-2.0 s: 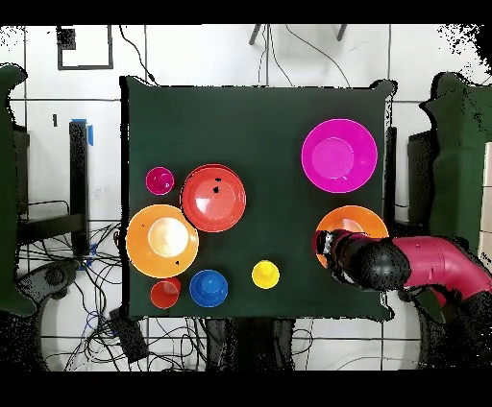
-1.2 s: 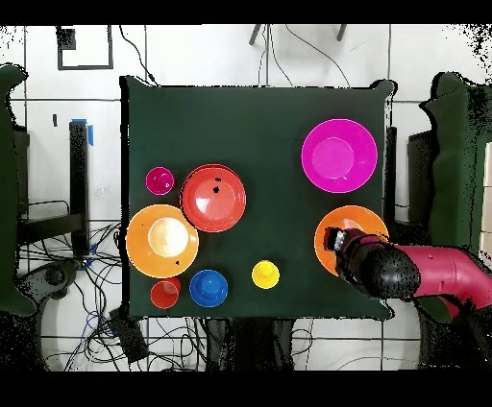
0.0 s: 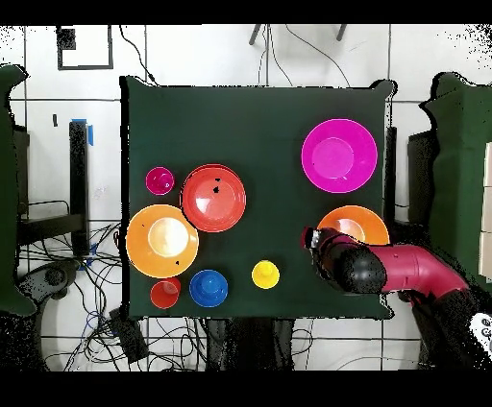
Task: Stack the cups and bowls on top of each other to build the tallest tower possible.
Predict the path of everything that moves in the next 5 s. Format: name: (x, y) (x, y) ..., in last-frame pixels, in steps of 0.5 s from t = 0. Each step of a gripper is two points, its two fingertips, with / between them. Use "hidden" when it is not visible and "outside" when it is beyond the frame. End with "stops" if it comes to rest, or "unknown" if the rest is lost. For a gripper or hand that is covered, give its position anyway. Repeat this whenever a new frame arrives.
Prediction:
gripper: (308, 227)/(323, 230) (304, 232)/(318, 235) (309, 237)/(323, 240) (314, 240)/(328, 243) (315, 242)/(328, 246) (312, 243)/(325, 246) (312, 241)/(325, 245) (313, 243)/(326, 246) (313, 244)/(327, 248) (318, 244)/(324, 246) (323, 240)/(325, 241)

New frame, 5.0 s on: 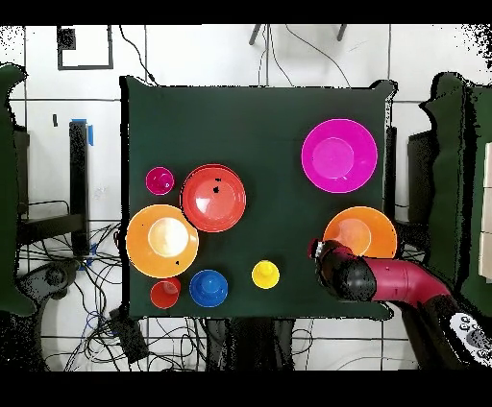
dark orange bowl: (360, 243) (365, 242) (364, 247) (362, 246) (349, 237) (331, 223) (298, 215) (272, 194) (250, 177) (236, 164) (233, 167)
gripper: (323, 240)/(325, 241) (327, 238)/(329, 239) (345, 233)/(345, 233) (347, 233)/(347, 233) (332, 226)/(332, 226) (316, 214)/(316, 214) (278, 205)/(278, 205) (244, 187)/(244, 187) (219, 166)/(219, 166) (206, 150)/(206, 150) (204, 151)/(204, 151)

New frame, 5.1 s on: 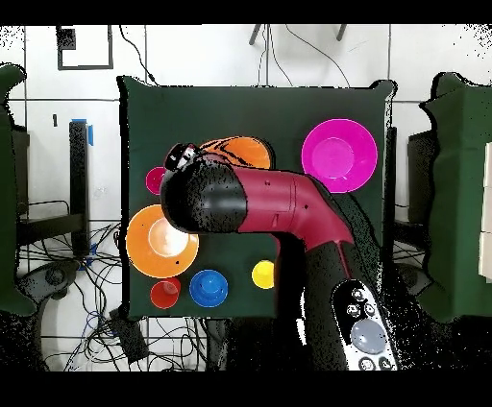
dark orange bowl: (233, 169) (228, 172) (227, 173) (229, 174) (231, 176) (235, 183) (240, 199) (245, 213) (249, 221) stops
gripper: (202, 157)/(202, 157) (196, 160)/(196, 160) (198, 161)/(198, 161) (199, 161)/(199, 161) (203, 163)/(203, 163) (206, 169)/(206, 169) (213, 189)/(213, 189) (223, 202)/(223, 202) (229, 199)/(229, 199) stops

